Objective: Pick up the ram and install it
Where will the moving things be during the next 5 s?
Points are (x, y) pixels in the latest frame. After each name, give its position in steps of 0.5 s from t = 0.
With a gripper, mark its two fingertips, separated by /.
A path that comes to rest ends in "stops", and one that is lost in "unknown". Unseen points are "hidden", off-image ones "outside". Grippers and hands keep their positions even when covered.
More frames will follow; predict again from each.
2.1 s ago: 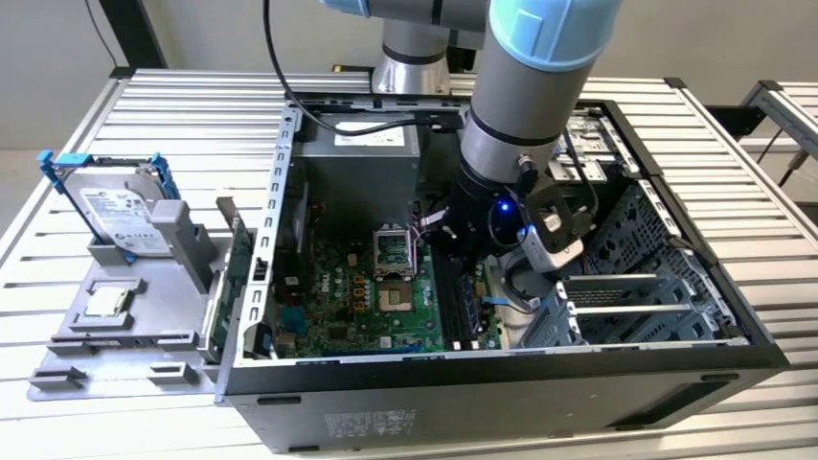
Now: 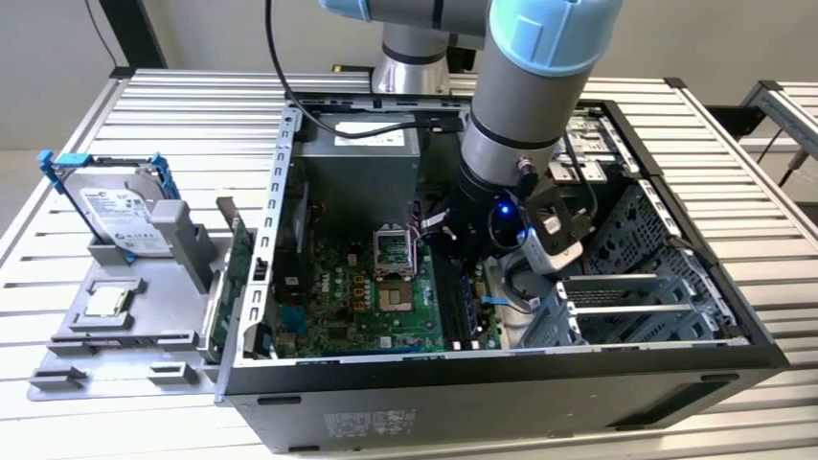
gripper: (465, 271)/(465, 271) (466, 271)/(466, 271) (466, 271)/(466, 271) (467, 271)/(467, 271) (467, 271)/(467, 271) (467, 271)/(467, 271) (466, 274)/(466, 274) (465, 274)/(465, 274) (498, 268)/(435, 270) (503, 264)/(433, 266) (507, 253)/(435, 255)

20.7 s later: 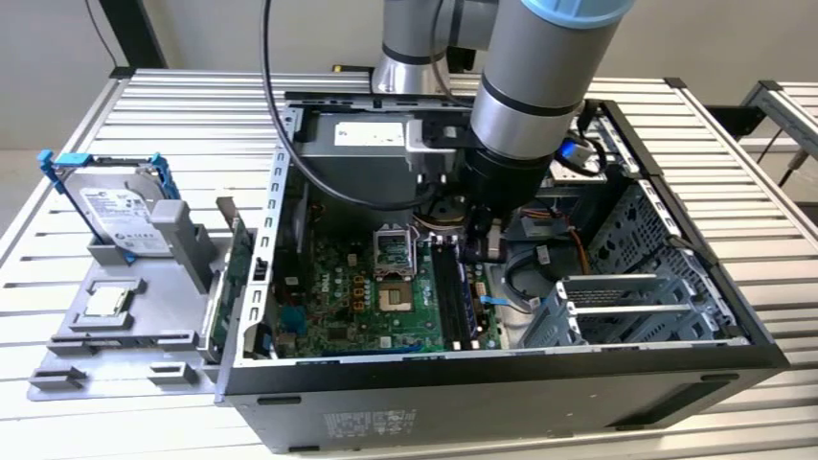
gripper: (469, 259)/(469, 259) (469, 259)/(469, 259) (469, 259)/(469, 259) (469, 259)/(469, 259) (469, 262)/(469, 262) (470, 266)/(470, 266) (470, 266)/(470, 266) (469, 269)/(469, 269) (467, 274)/(467, 274) (466, 278)/(466, 278) (465, 282)/(465, 282)

